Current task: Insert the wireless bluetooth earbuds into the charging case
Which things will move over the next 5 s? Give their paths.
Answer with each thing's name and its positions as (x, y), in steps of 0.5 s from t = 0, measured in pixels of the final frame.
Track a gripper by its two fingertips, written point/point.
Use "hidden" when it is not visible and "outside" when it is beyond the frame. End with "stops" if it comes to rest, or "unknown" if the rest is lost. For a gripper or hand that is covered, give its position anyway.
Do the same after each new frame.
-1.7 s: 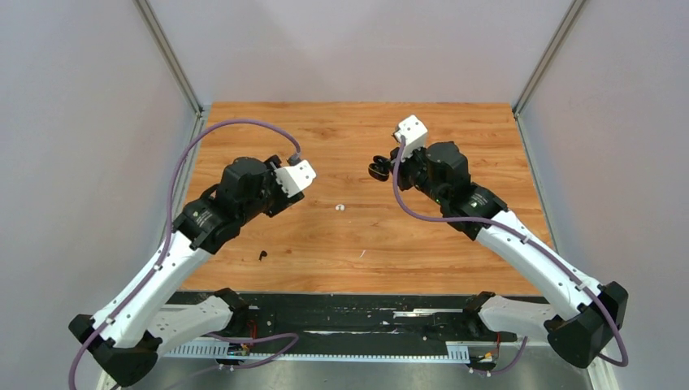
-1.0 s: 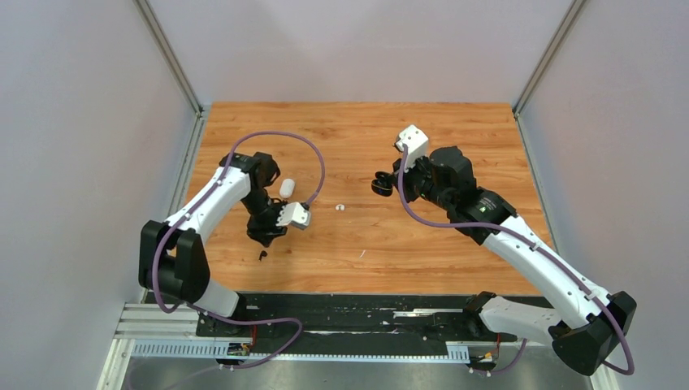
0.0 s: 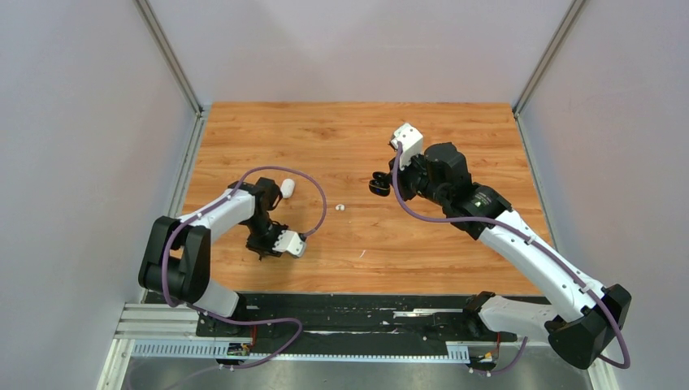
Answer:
black charging case: (379, 183) (378, 183) (376, 183) (366, 183) (347, 181) (330, 178) (325, 176) (322, 177) stops
robot's left gripper: (268, 249)/(264, 257) (265, 253)/(263, 256) (272, 233)/(271, 236) (295, 186)/(296, 189) (315, 167)/(316, 170) (316, 160)/(317, 163) (306, 158)/(308, 161) (313, 167)/(315, 170) (312, 169)/(314, 172) (310, 179)/(310, 182) (312, 179)/(312, 181)
robot's right gripper: (386, 177)/(388, 175) (385, 177)/(387, 175) (384, 177)/(387, 175) (366, 178)/(369, 176) (341, 175)/(343, 173) (335, 171)/(338, 168) (332, 168)/(335, 165) (326, 169)/(329, 166) (325, 170)/(327, 167) stops

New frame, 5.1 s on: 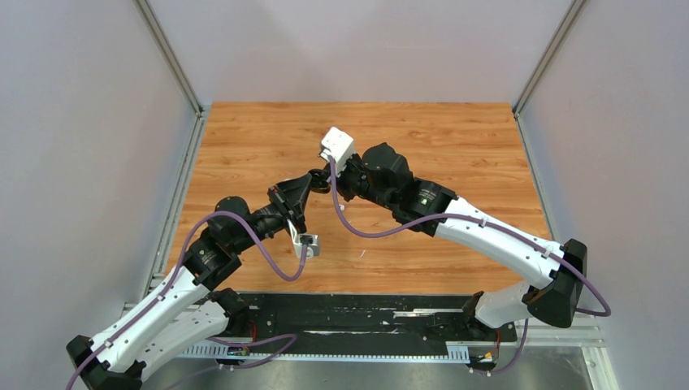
robot's left gripper: (312, 178)/(312, 181) (309, 174)/(310, 177) (307, 172)/(308, 174) (304, 165)/(305, 168) (304, 172)/(304, 174) (307, 171)/(307, 174) (307, 174)/(308, 176) (307, 172)/(308, 179) (304, 167)/(307, 179) (305, 163)/(310, 181) (296, 156)/(307, 178)
robot's right gripper: (322, 174)/(325, 171) (321, 172)/(324, 169) (320, 171)/(323, 167) (320, 169)/(322, 166) (319, 169)/(321, 165) (319, 169)/(321, 166) (318, 170)/(320, 167) (318, 170)/(320, 167) (318, 170)/(320, 166) (319, 172)/(321, 168) (336, 165)/(339, 162)

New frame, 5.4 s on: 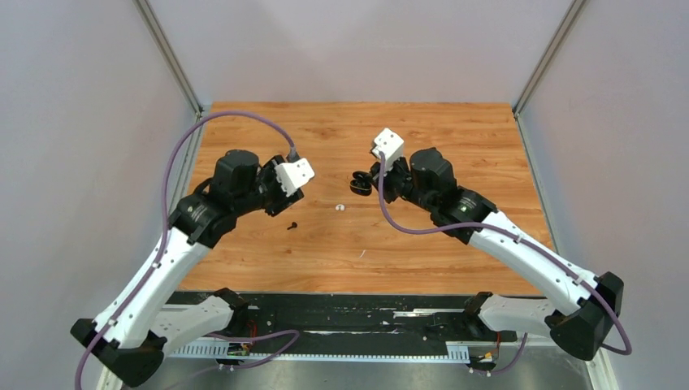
black charging case: (361, 183) (376, 188) (382, 189) (383, 190) (383, 190) (382, 191) (381, 191) (381, 191) (381, 191) (379, 192) (374, 195)
robot's left gripper: (287, 177)/(296, 194) (290, 216)/(298, 225) (294, 222)/(301, 229) (296, 222)/(301, 227) (294, 219)/(300, 224) (295, 218)/(300, 223) (293, 223)/(297, 227) (292, 226)/(294, 229) (289, 228)/(292, 231) (278, 194)/(291, 197) (275, 225)/(285, 220)
robot's right gripper: (366, 177)/(369, 174) (386, 182)/(389, 179) (389, 183)/(391, 180) (389, 183)/(392, 180) (390, 183)/(392, 180) (387, 184)/(390, 182) (387, 184)/(390, 182) (387, 184)/(389, 182) (387, 185)/(389, 182) (384, 186)/(387, 184) (379, 190)/(381, 187)

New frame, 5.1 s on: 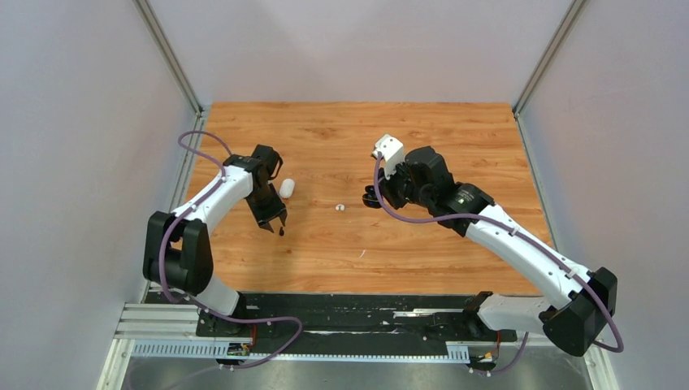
black charging case: (372, 196) (370, 197) (368, 196) (367, 196) (368, 196) (371, 195) (385, 188) (399, 180) stops
black earbud: (281, 232) (281, 232) (281, 232) (280, 232) (271, 235) (271, 236) (300, 231) (324, 227) stops
robot's left gripper: (273, 230)/(282, 224) (280, 230)/(287, 224) (276, 237)/(282, 232) (274, 240)/(282, 234) (260, 236)/(267, 231) (264, 237)/(268, 235) (295, 221)/(297, 221) (328, 224)/(331, 227) (315, 201)/(325, 207) (316, 223)/(326, 228) (319, 224)/(328, 230)
robot's right gripper: (378, 190)/(381, 187) (375, 190)/(377, 188) (373, 189)/(376, 186) (373, 189)/(376, 187) (373, 189)/(376, 187) (374, 189)/(376, 187) (379, 189)/(382, 186) (407, 174)/(410, 173) stops

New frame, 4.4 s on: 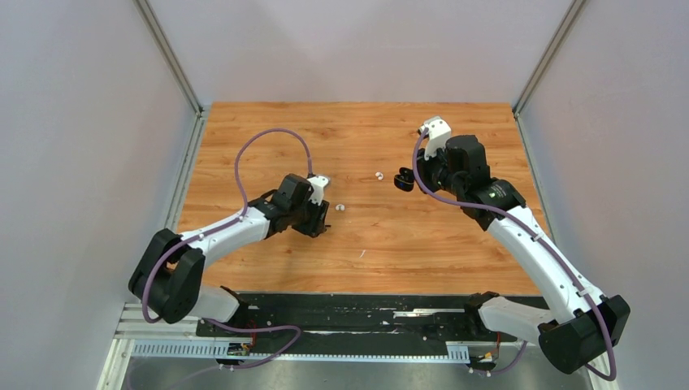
black charging case: (404, 179) (404, 180) (404, 181) (403, 181) (403, 181) (403, 182) (403, 182) (403, 183) (403, 184) (397, 188) (366, 201)
black earbud: (326, 226) (326, 226) (324, 226) (321, 226) (319, 226) (319, 225) (319, 224) (320, 223) (319, 222) (318, 213) (318, 182)
robot's left gripper: (313, 224)/(324, 230) (319, 223)/(329, 229) (322, 220)/(328, 223) (309, 222)/(320, 225) (309, 224)/(319, 227) (316, 220)/(325, 223) (305, 229)/(316, 233) (311, 223)/(319, 226) (316, 223)/(318, 224) (313, 212)/(315, 213) (312, 178)/(313, 179)
robot's right gripper: (412, 174)/(415, 172) (411, 175)/(414, 174) (411, 175)/(414, 174) (411, 175)/(414, 174) (410, 176)/(414, 174) (410, 176)/(414, 174) (410, 177)/(413, 176) (410, 177)/(413, 176) (410, 178)/(414, 176) (407, 182)/(410, 181) (373, 193)/(375, 191)

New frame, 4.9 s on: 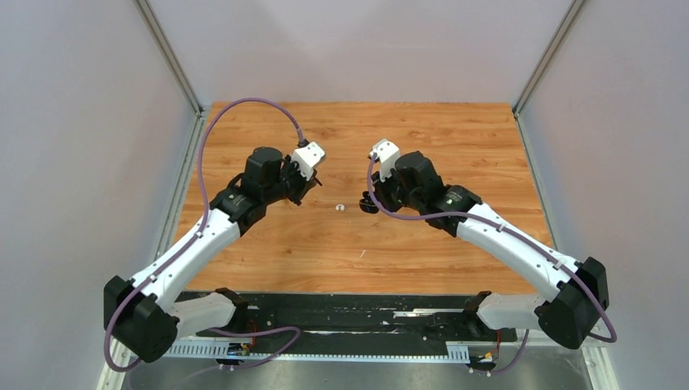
black charging case: (369, 203) (347, 189) (329, 181) (321, 183) (319, 184) (317, 184) (316, 185) (315, 185) (315, 185) (316, 182) (320, 177)
robot's left gripper: (313, 180)/(315, 182) (303, 170)/(305, 172) (301, 175)/(302, 176) (303, 176)/(304, 178) (305, 175)/(306, 177) (303, 179)/(304, 181) (302, 181)/(303, 183) (303, 175)/(305, 193) (284, 148)/(298, 176) (277, 181)/(289, 183) (300, 173)/(308, 171)
robot's right gripper: (376, 195)/(378, 193) (348, 178)/(351, 175) (335, 179)/(337, 176) (323, 177)/(326, 175) (318, 180)/(320, 178) (318, 181)/(320, 178) (318, 182)/(320, 179) (318, 182)/(320, 179) (319, 180)/(321, 177) (324, 172)/(326, 169) (326, 171)/(328, 168)

